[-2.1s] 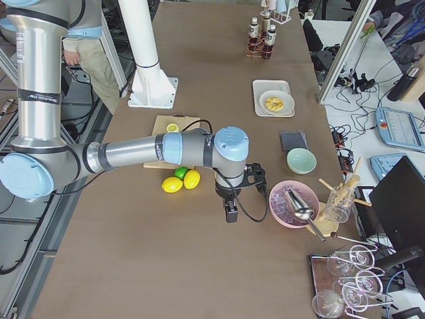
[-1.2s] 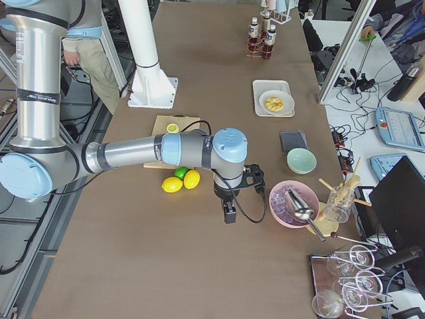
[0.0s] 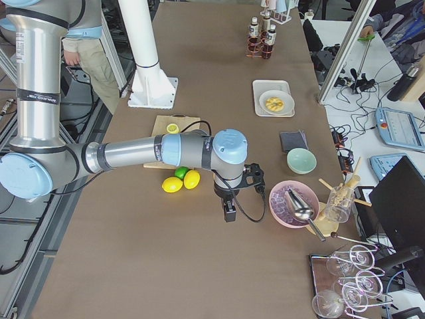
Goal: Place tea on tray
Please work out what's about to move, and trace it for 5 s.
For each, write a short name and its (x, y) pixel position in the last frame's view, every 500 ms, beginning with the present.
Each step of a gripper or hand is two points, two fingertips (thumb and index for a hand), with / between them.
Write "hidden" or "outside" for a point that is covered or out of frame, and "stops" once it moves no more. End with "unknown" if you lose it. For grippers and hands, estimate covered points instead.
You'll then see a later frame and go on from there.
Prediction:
tea bottle with white cap: (253, 35) (253, 35) (253, 35) (253, 35) (253, 35) (253, 35) (253, 35) (253, 35) (254, 30) (257, 20) (255, 9)
hand on the left: (80, 61)/(76, 64) (80, 61)/(76, 64) (80, 61)/(76, 64) (80, 61)/(76, 64) (80, 61)/(77, 64) (80, 61)/(77, 64) (84, 58)/(81, 61) (91, 52)/(88, 57) (90, 51)/(87, 55) stops
robot's left gripper: outside outside outside outside outside (251, 10)/(249, 16) (253, 17)/(251, 24) (254, 19)/(252, 25) (256, 17)/(255, 20) (260, 4)/(260, 6) outside

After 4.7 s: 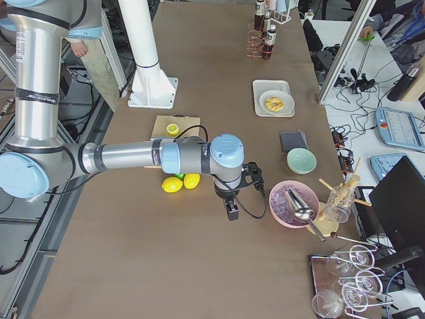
tea bottle with white cap: (260, 13) (253, 7) (244, 27) (236, 49) (225, 71) (221, 79) (219, 82) stops
robot's left gripper: outside outside outside/(251, 1) (242, 27)/(241, 30) (229, 56)/(228, 59) (223, 65)/(222, 68) (221, 67)/(220, 70) (222, 63)/(218, 70) (223, 55)/(220, 62) (235, 42)/(233, 48) (249, 24)/(247, 30)
robot's right gripper: (224, 193)/(231, 216) (224, 193)/(231, 216) (223, 194)/(230, 217) (223, 194)/(230, 217) (222, 194)/(229, 217) (222, 194)/(229, 217) (222, 194)/(228, 217) (222, 189)/(229, 212) (240, 148)/(244, 169) (241, 88)/(239, 104) (228, 64)/(225, 77)

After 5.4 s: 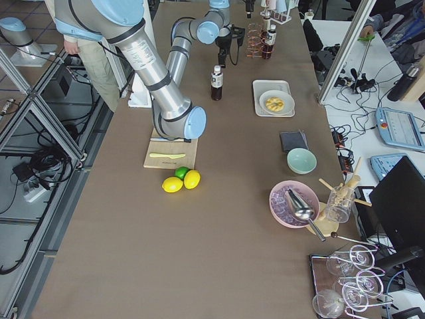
tea bottle with white cap: (216, 84) (216, 84) (216, 84) (217, 83) (231, 76) (245, 68) (257, 65) (264, 69) (271, 73) stops
robot's left gripper: (252, 13)/(249, 19) (251, 11)/(248, 17) (251, 11)/(248, 17) (251, 11)/(248, 17) (250, 9)/(248, 15) outside/(247, 2) outside outside stops
robot's right gripper: (227, 56)/(224, 69) (225, 59)/(222, 69) (220, 65)/(219, 73) (219, 67)/(219, 71) (223, 64)/(223, 68) (241, 56)/(241, 59) (264, 47)/(264, 50) (275, 54)/(275, 57) (276, 56)/(276, 60) (276, 54)/(277, 61) (280, 52)/(283, 62)

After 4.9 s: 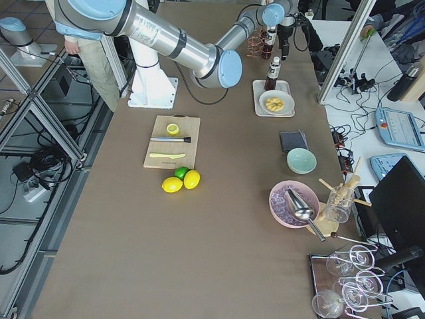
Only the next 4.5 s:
hand on the left: (80, 50)/(77, 54) (80, 50)/(77, 54) (80, 50)/(77, 54) (80, 50)/(77, 54) (80, 50)/(78, 54) (80, 50)/(77, 54) (81, 54)/(78, 58) (83, 60)/(81, 64) (83, 59)/(85, 64) (82, 58)/(87, 64)
robot's right gripper: (280, 50)/(283, 61) (275, 85)/(280, 98) (267, 140)/(277, 156) (253, 182)/(264, 202) (243, 201)/(252, 223) (243, 204)/(251, 228) (241, 206)/(249, 229) (240, 207)/(248, 230) (242, 205)/(250, 228) (243, 201)/(251, 225)

